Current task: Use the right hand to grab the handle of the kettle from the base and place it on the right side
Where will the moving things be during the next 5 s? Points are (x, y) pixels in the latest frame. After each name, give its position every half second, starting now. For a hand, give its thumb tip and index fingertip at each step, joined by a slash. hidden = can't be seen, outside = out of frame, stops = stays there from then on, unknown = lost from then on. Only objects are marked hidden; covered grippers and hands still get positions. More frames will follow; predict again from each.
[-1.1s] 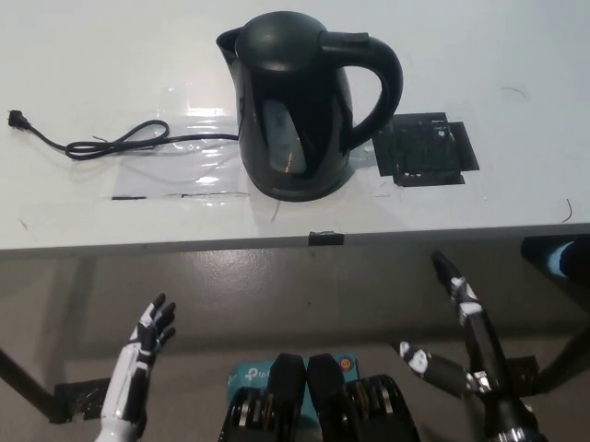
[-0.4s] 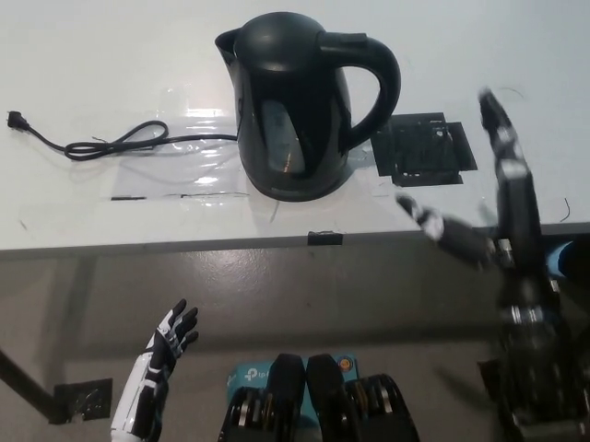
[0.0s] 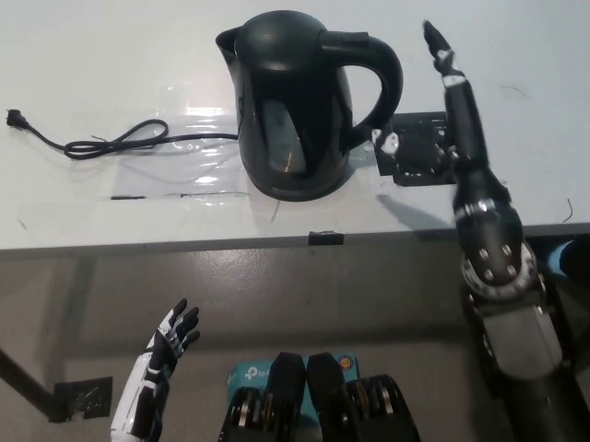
black electric kettle: (303, 103) (303, 103) (303, 103) (303, 103) (305, 98) (315, 78) (333, 47) (358, 19) (429, 57) (451, 78) (445, 81)
left hand: (158, 331)/(184, 299) (154, 326)/(180, 295) (147, 324)/(172, 291) (142, 323)/(167, 289) (141, 323)/(166, 290) (141, 323)/(165, 289) (137, 325)/(162, 292) (131, 335)/(157, 301) (126, 349)/(151, 314) (122, 349)/(147, 314) (120, 340)/(146, 306)
right hand: (362, 128)/(426, 21) (354, 112)/(409, 23) (356, 101)/(414, 9) (359, 85)/(411, 2) (371, 55)/(400, 3) (374, 45)/(384, 13) (393, 24)/(404, 2) (419, 4)/(432, 0) (484, 26)/(499, 3) (508, 52)/(532, 12) (496, 81)/(538, 29)

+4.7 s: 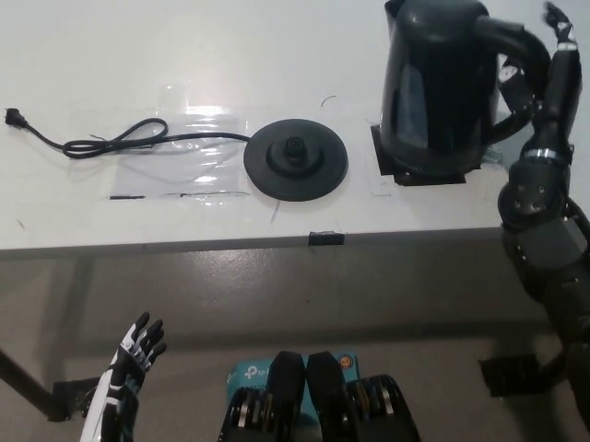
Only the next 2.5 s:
black electric kettle: (453, 80) (440, 82) stops
left hand: (121, 347)/(147, 313) (120, 335)/(146, 301) (119, 334)/(145, 300) (118, 333)/(144, 299) (129, 309)/(155, 276) (133, 284)/(159, 251)
right hand: (509, 57)/(548, 4) (488, 98)/(532, 46) (464, 121)/(541, 35) (503, 113)/(588, 32) (433, 262)/(535, 160) (393, 315)/(459, 222)

